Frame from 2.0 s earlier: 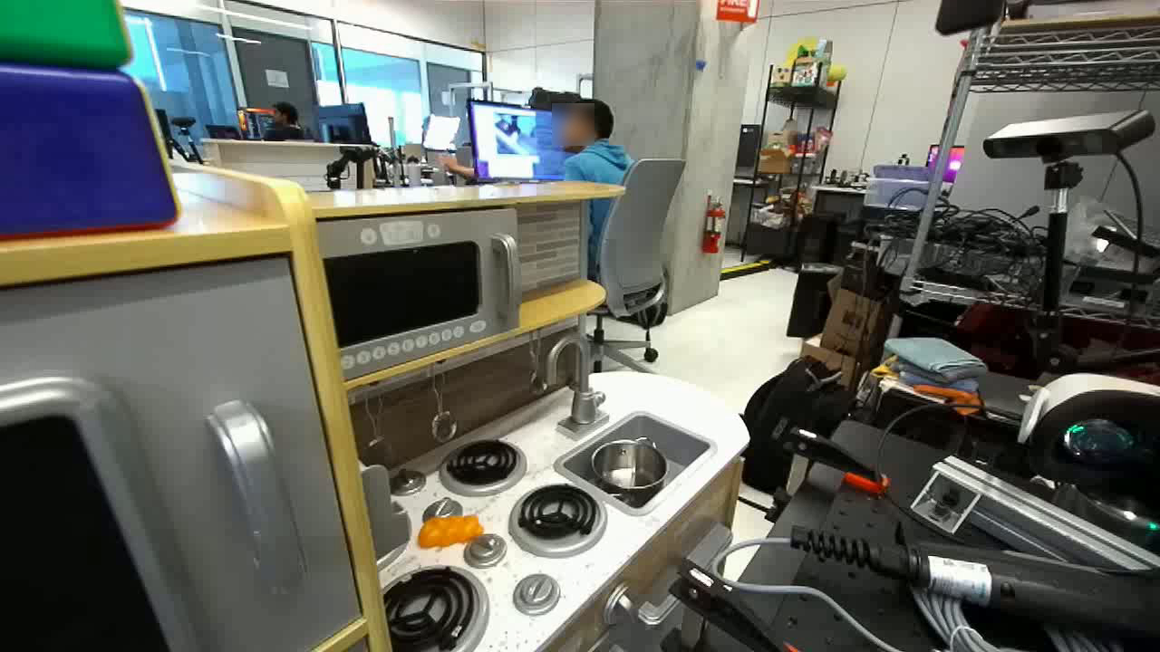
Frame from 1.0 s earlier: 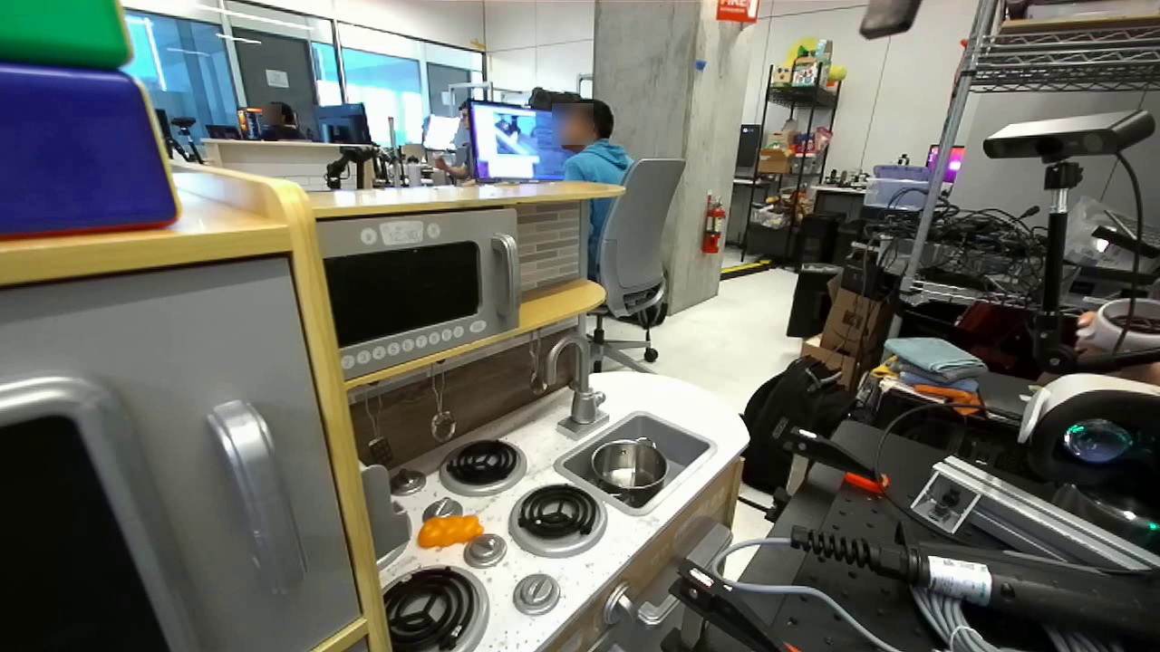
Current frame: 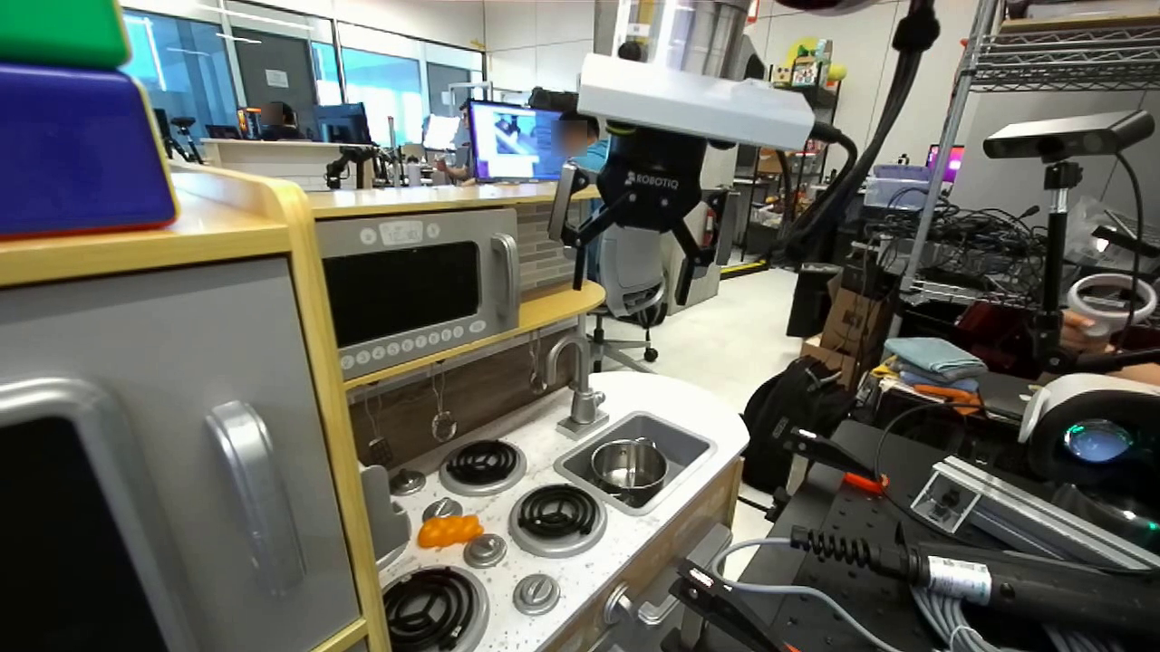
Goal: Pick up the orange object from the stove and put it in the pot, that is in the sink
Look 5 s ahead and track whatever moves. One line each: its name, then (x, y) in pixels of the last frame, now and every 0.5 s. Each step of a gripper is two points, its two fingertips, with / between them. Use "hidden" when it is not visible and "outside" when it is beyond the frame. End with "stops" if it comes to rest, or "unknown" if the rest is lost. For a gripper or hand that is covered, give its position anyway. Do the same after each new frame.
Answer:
gripper: (675, 299)/(582, 286) (692, 306)/(602, 304) (770, 297)/(701, 319) (775, 300)/(727, 327) (781, 307)/(769, 346) (779, 295)/(799, 338) (712, 311)/(720, 356) (621, 367)/(618, 415) (563, 401)/(546, 446) (564, 402)/(556, 449) (565, 446)/(561, 497)

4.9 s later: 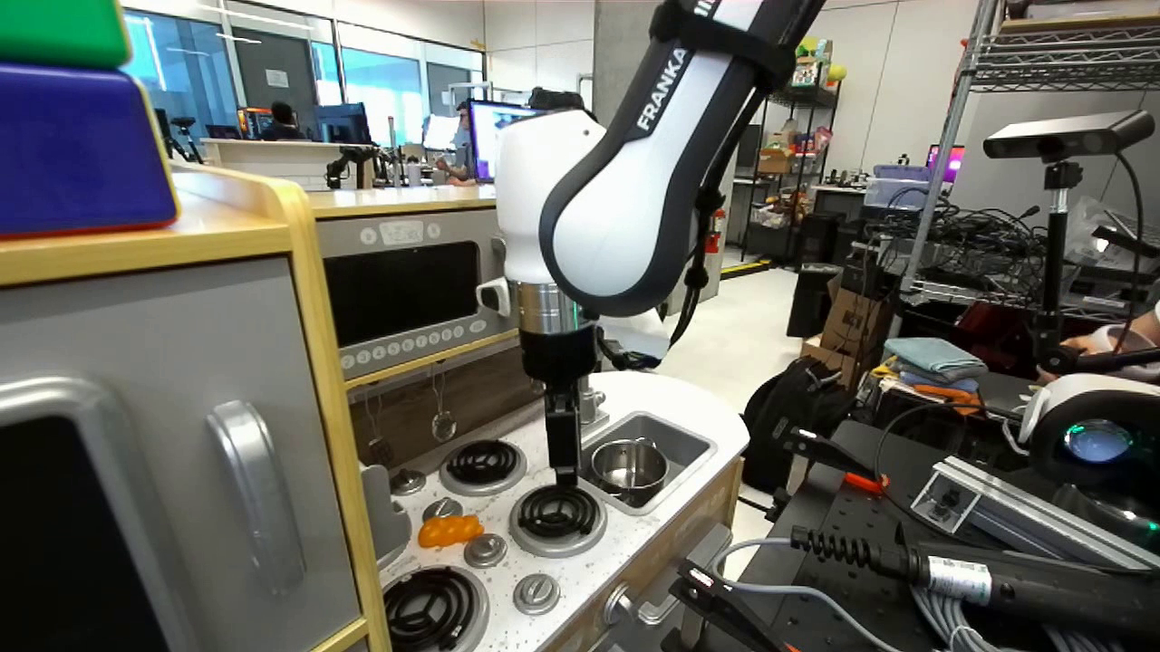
orange toy bread: (449, 531) (449, 531) (449, 531) (449, 531) (449, 531) (449, 531) (451, 528) (457, 518) (493, 497) (571, 451) (614, 437)
gripper: (568, 433)/(569, 482) (520, 518)/(488, 570) (517, 509)/(485, 559) (519, 454)/(503, 505) (511, 468)/(493, 520) (473, 492)/(449, 547) (462, 512)/(442, 555) (449, 521)/(434, 544) (505, 498)/(488, 514) (581, 447)/(563, 457) (628, 443)/(607, 452)

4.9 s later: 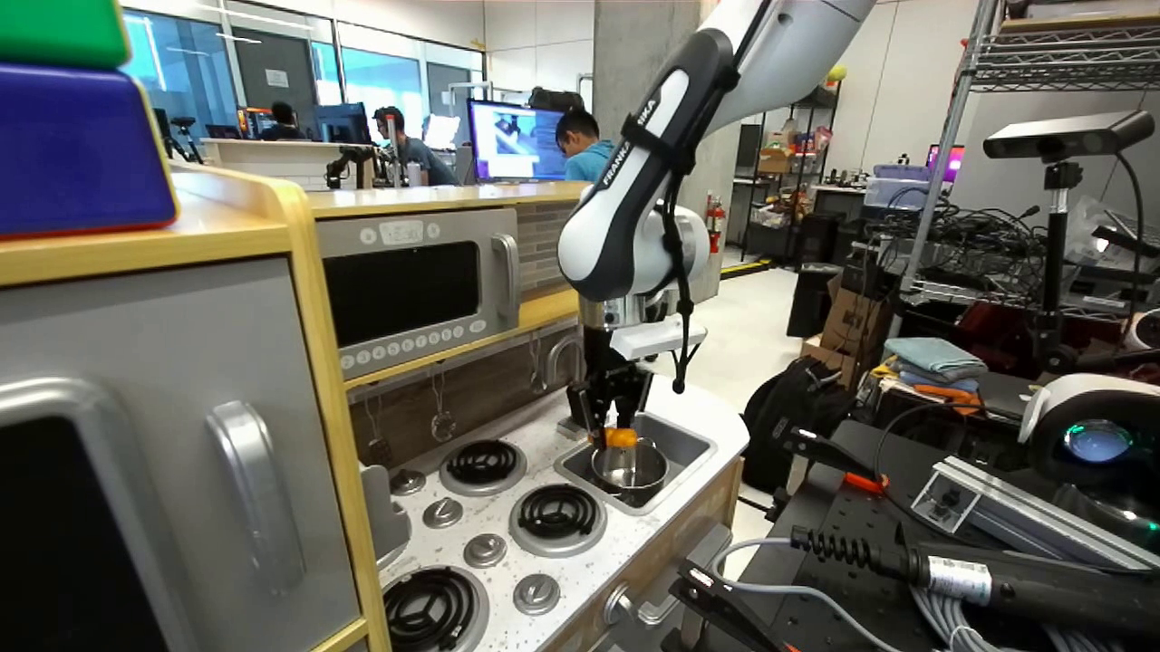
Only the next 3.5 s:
orange toy bread: (613, 436) (622, 441) (631, 446) (627, 453) (622, 467) (622, 475) (625, 478) (629, 482)
gripper: (623, 441)/(603, 450) (642, 460)/(621, 469) (644, 446)/(623, 454) (641, 453)/(620, 462) (637, 463)/(616, 473) (647, 452)/(608, 476) (637, 445)/(610, 466) (645, 436)/(640, 441)

